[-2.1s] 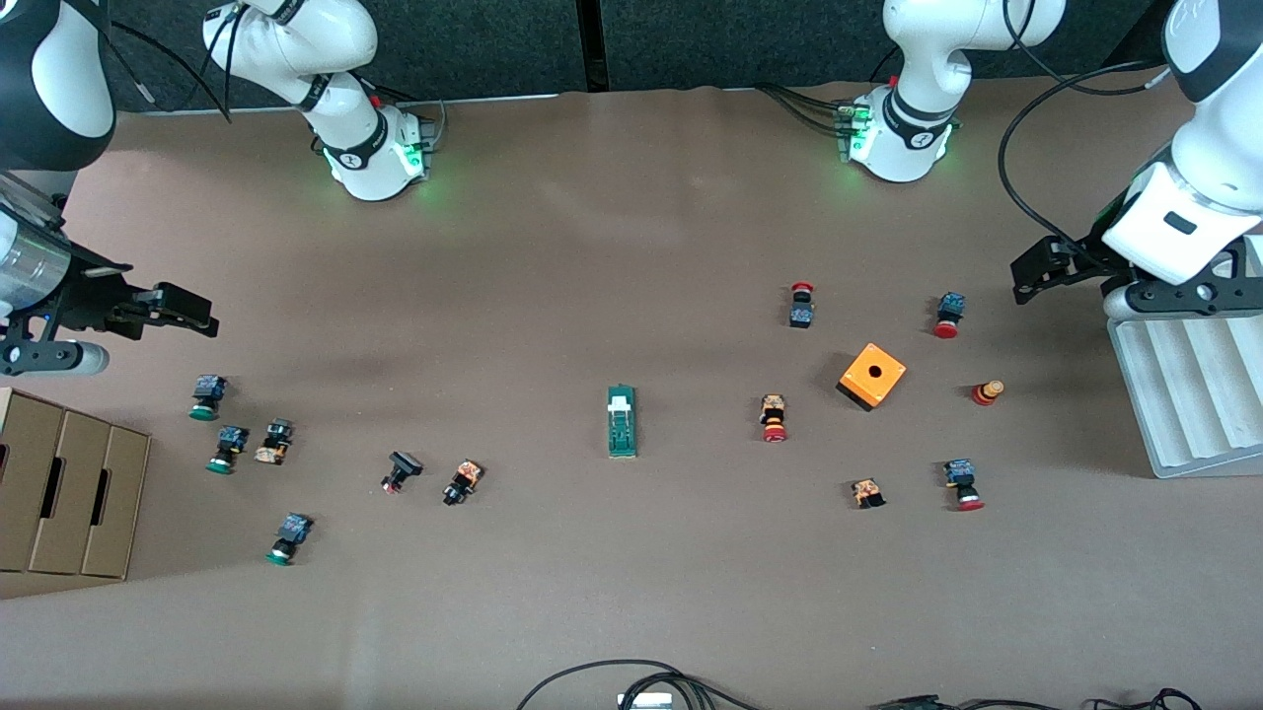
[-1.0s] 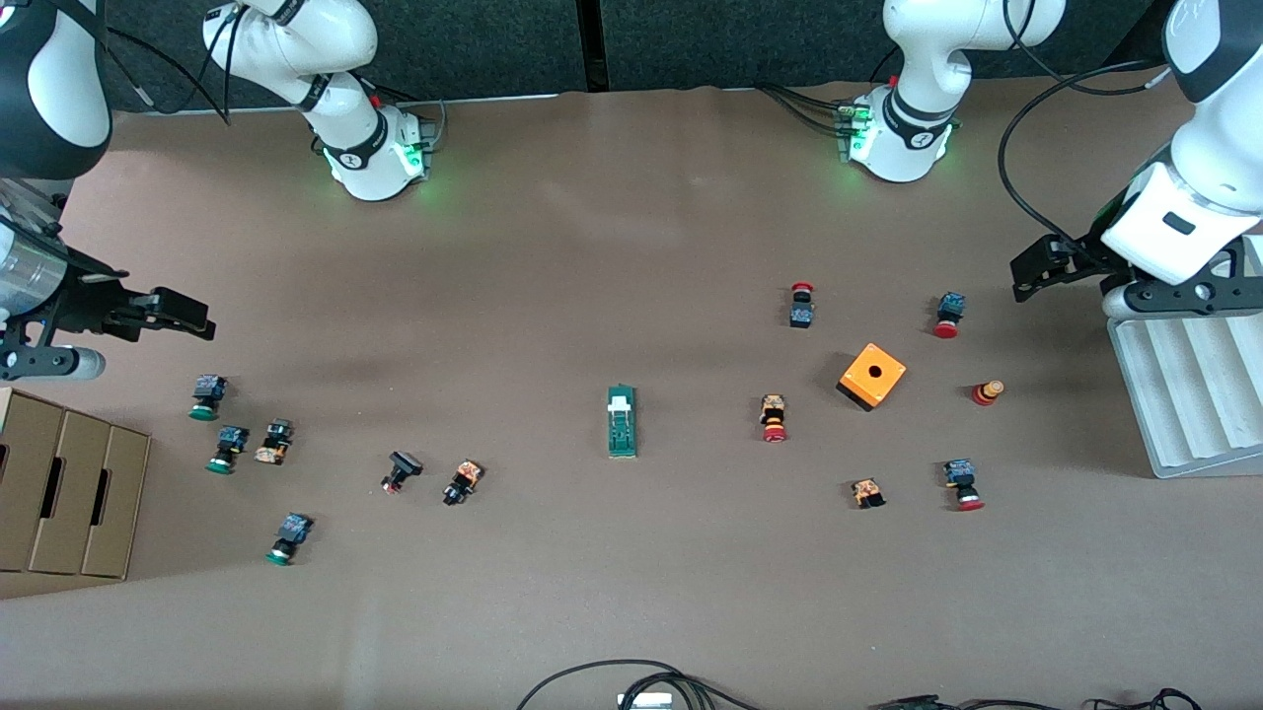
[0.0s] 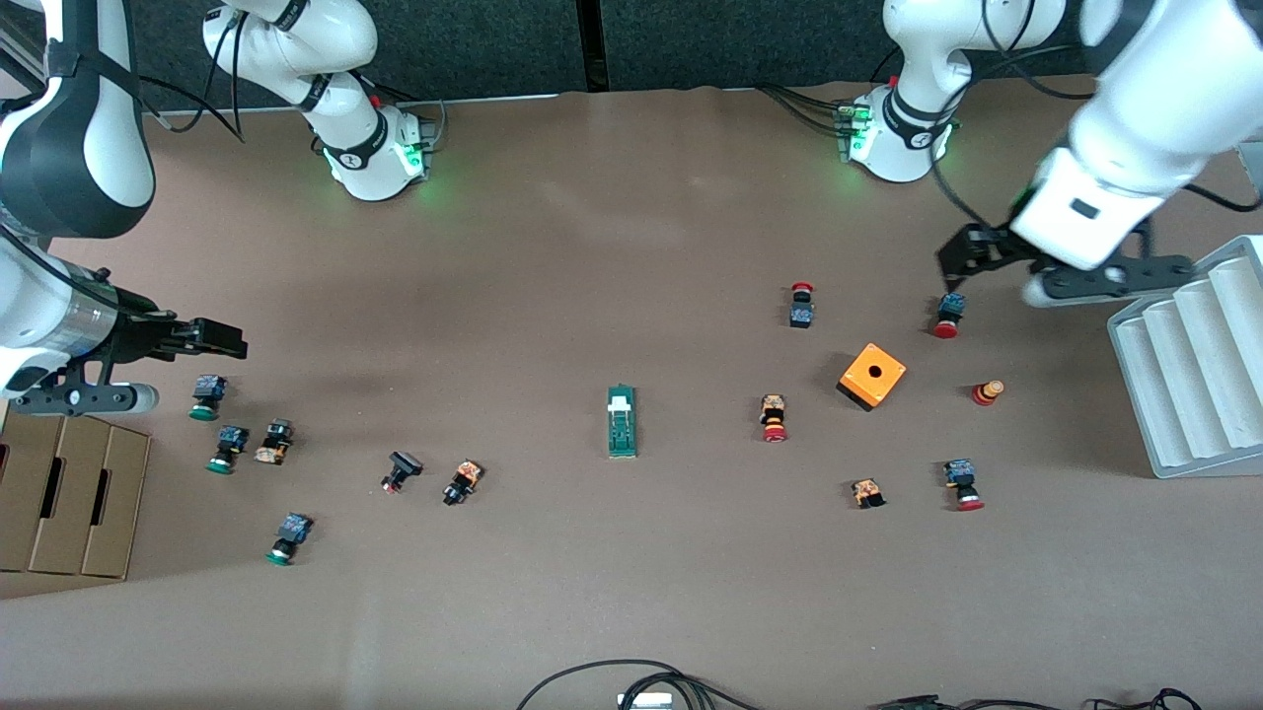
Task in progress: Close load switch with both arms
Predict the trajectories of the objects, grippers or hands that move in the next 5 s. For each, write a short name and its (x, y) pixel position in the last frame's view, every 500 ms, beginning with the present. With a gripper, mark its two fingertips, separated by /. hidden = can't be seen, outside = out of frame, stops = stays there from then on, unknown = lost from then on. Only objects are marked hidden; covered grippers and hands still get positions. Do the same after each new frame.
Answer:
robot's left gripper: (951, 286)/(1029, 277) (823, 297)/(896, 283) (717, 313)/(784, 292) (641, 329)/(702, 310) (603, 355)/(659, 343) (583, 357)/(635, 347) (590, 376)/(639, 370) (596, 380)/(638, 377) (605, 393)/(643, 390) stops
robot's right gripper: (176, 355)/(242, 352) (175, 357)/(242, 355) (182, 361)/(247, 358) (184, 365)/(249, 359) (184, 365)/(249, 358) (184, 366)/(249, 359) (186, 367)/(251, 360) (187, 368)/(252, 361) (187, 368)/(251, 361) (189, 367)/(253, 359) (236, 370)/(293, 360)

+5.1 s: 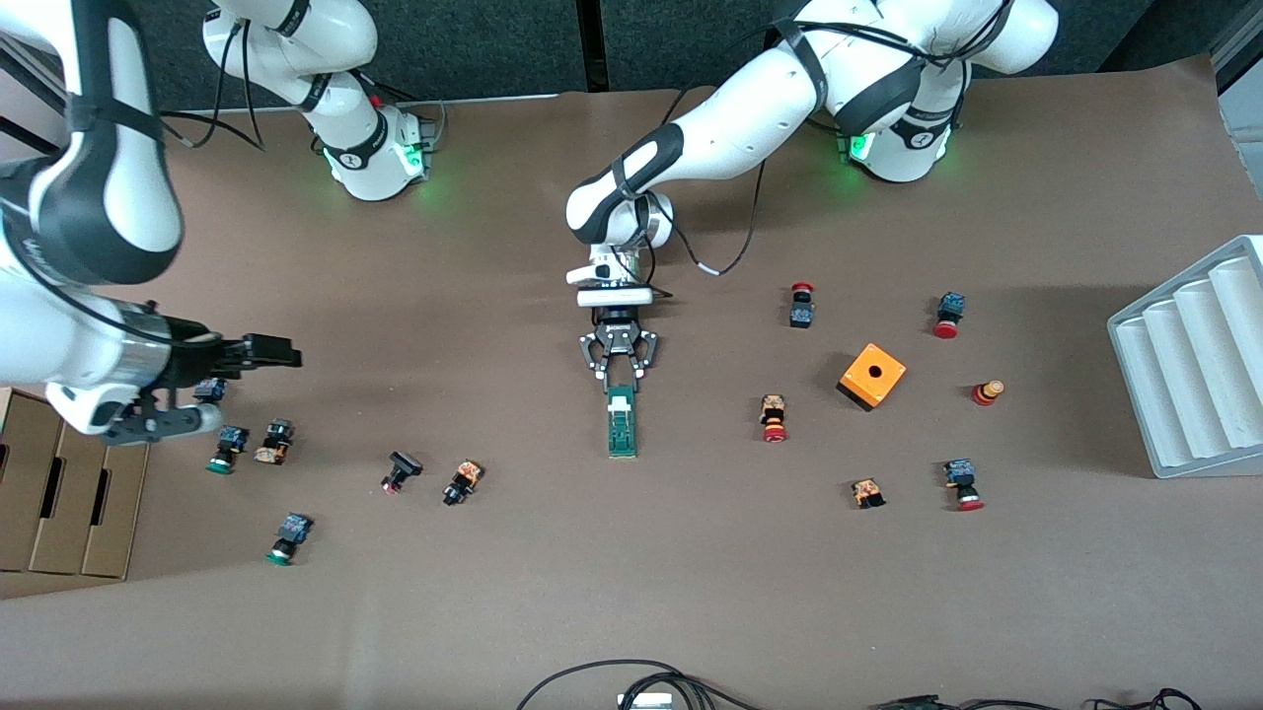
robot's right gripper: (243, 372)/(300, 361) (306, 388)/(365, 369) (363, 417)/(419, 391) (432, 437)/(483, 402) (486, 449)/(524, 404) (530, 444)/(561, 397) (546, 439)/(575, 392) (571, 437)/(594, 390) (579, 437)/(601, 390) (589, 434)/(610, 388) (598, 430)/(617, 384)

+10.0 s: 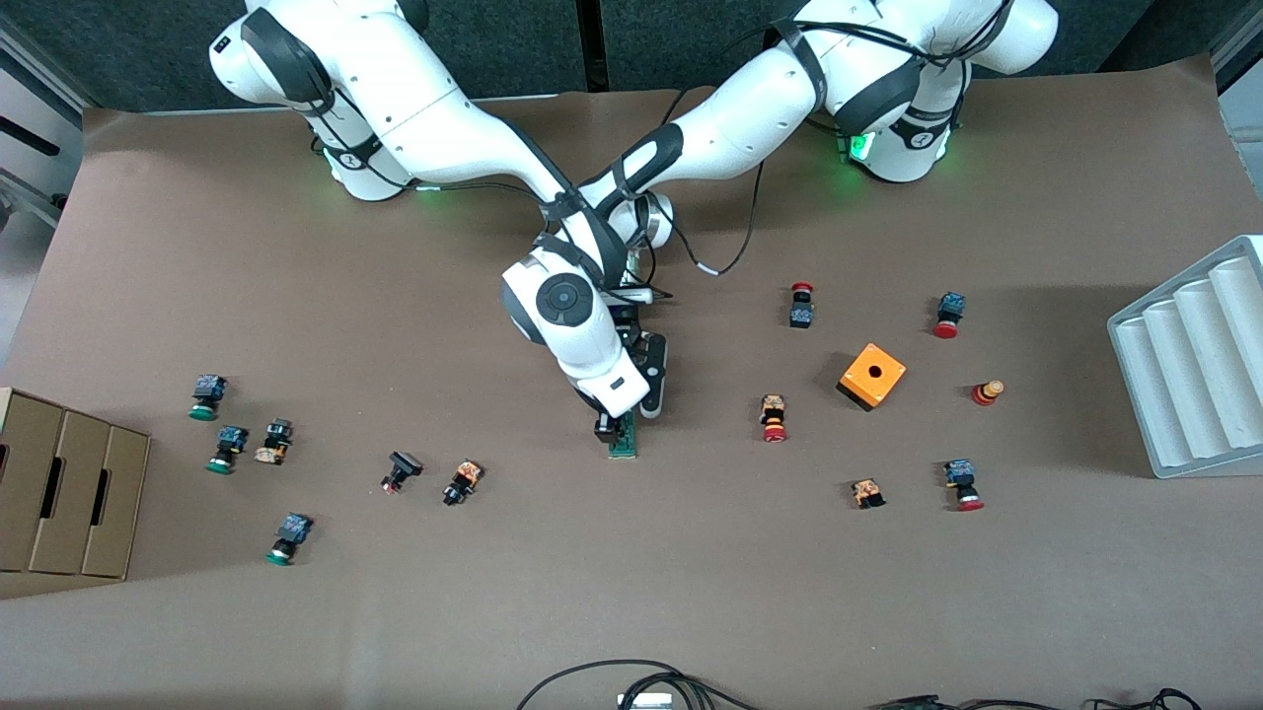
robot's right gripper: (619, 433)/(624, 398) (620, 432)/(624, 398) (621, 430)/(623, 399) (621, 431)/(623, 399) (616, 438)/(619, 406) (613, 444)/(616, 412) (615, 442)/(617, 416) (616, 442)/(619, 418) stops

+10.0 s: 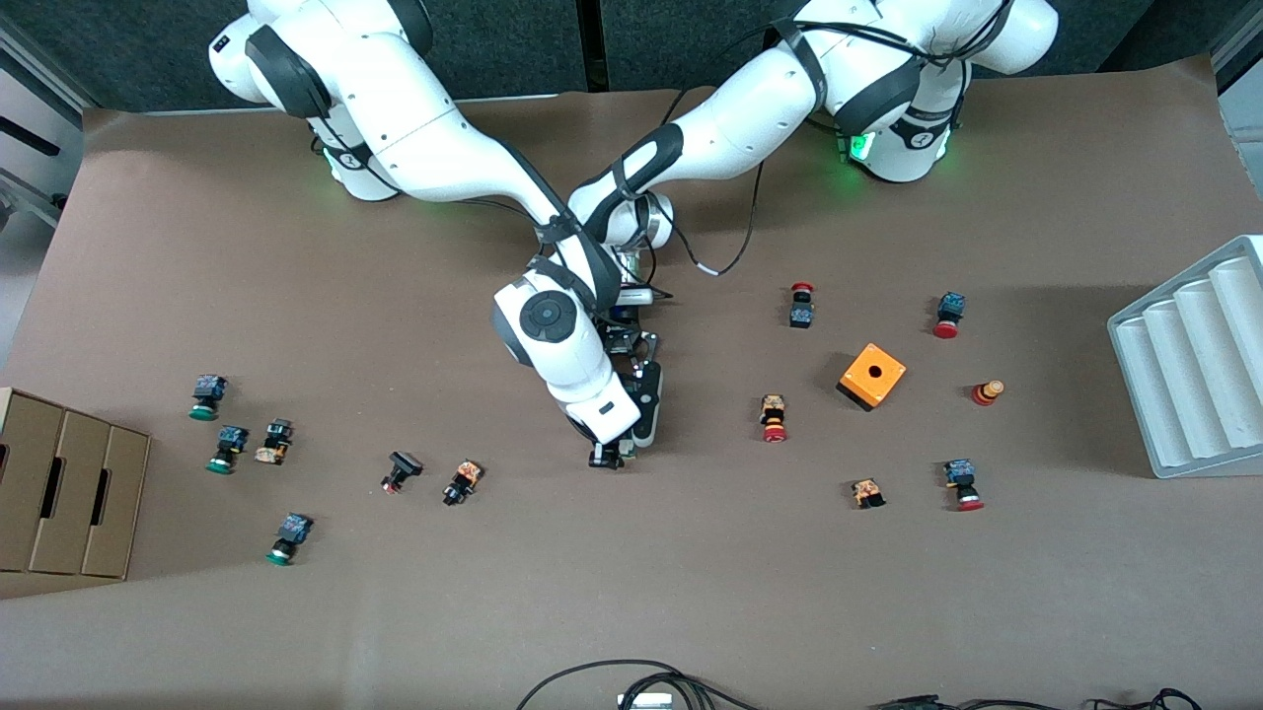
robot's left gripper: (609, 397)/(634, 395) (609, 397)/(634, 395) (609, 397)/(634, 395) (603, 398)/(642, 396) (595, 394)/(644, 391) (584, 380)/(632, 372) (585, 355)/(632, 345) (596, 333)/(639, 325) (620, 321)/(656, 323) (637, 326)/(677, 340) (647, 332)/(696, 353)
robot's right gripper: (619, 464)/(624, 440) (620, 483)/(633, 434) (621, 478)/(633, 428) (597, 476)/(613, 421) (546, 457)/(569, 397) (488, 411)/(526, 351) (388, 426)/(442, 369) (324, 419)/(392, 380) (196, 415)/(270, 393) (120, 411)/(196, 398) (97, 409)/(174, 399)

